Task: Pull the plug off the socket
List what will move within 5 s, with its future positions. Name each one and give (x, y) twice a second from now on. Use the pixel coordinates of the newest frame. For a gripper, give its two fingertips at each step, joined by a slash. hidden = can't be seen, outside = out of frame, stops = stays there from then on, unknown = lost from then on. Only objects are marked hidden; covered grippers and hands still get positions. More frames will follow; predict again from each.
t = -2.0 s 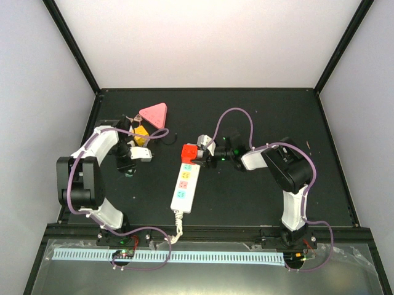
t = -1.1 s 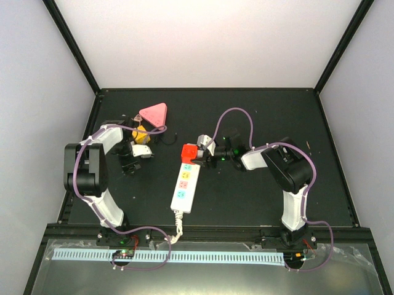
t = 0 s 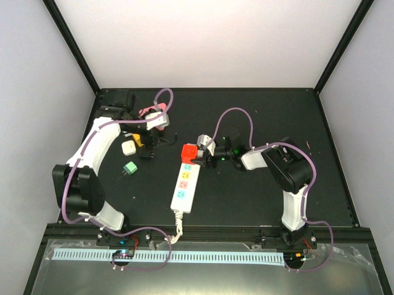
robot's left gripper: (165, 123)/(169, 144) (181, 135)/(180, 155) (189, 141)/(185, 161) (191, 146)/(188, 162) (191, 146)/(188, 159) (190, 145)/(188, 158) (192, 147)/(190, 161) (191, 147)/(190, 164) (186, 145)/(185, 165) (187, 148)/(186, 162) (189, 150)/(188, 163)
robot's right gripper: (192, 161)/(195, 149) (193, 166)/(197, 150) (193, 166)/(197, 150) (193, 166)/(197, 150) (193, 166)/(197, 150) (192, 165)/(197, 148) (192, 167)/(197, 150) (192, 168)/(196, 151) stops

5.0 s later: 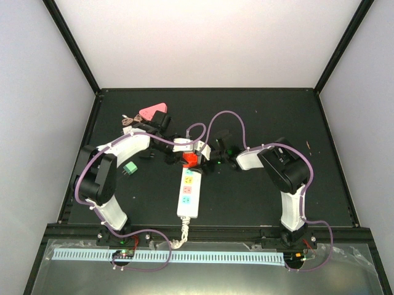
red cube plug: (191, 159) (190, 159) (191, 159) (183, 158) (155, 163) (141, 170) (138, 175) (145, 169) (148, 167) stops
robot's left gripper: (189, 150)/(188, 163) (188, 149)/(188, 163) (190, 148)/(189, 162) (182, 147)/(181, 161) (160, 150)/(159, 164) (141, 158)/(140, 173) (140, 165)/(139, 179) (145, 159)/(146, 175) (157, 149)/(163, 168) (145, 131)/(160, 145) (143, 130)/(158, 143)
robot's right gripper: (190, 169)/(193, 153) (189, 170)/(192, 152) (190, 171)/(194, 153) (190, 172)/(194, 152) (191, 173)/(195, 154) (192, 168)/(197, 147) (203, 177)/(206, 154) (210, 188)/(209, 164) (211, 191)/(208, 167) (203, 187)/(199, 165) (187, 199)/(182, 177)

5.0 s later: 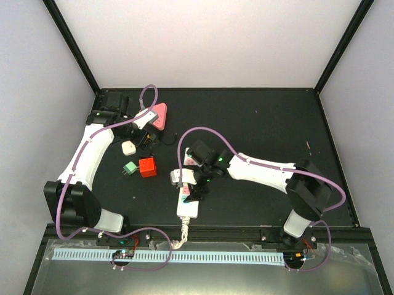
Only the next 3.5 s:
white power strip: (191, 183) (191, 183) (193, 178) (210, 163) (245, 151) (270, 150) (282, 150) (285, 151)
robot's left gripper: (143, 130)/(158, 143) (143, 129)/(158, 142) (143, 129)/(158, 142) (143, 129)/(159, 142) (144, 130)/(159, 142) (145, 129)/(160, 142) (145, 128)/(160, 141) (138, 95)/(155, 107)
robot's right gripper: (185, 202)/(180, 180) (176, 220)/(169, 199) (183, 212)/(178, 192) (201, 191)/(198, 172) (233, 175)/(233, 158) (258, 177)/(258, 160) (276, 175)/(277, 157) (259, 128)/(268, 107)

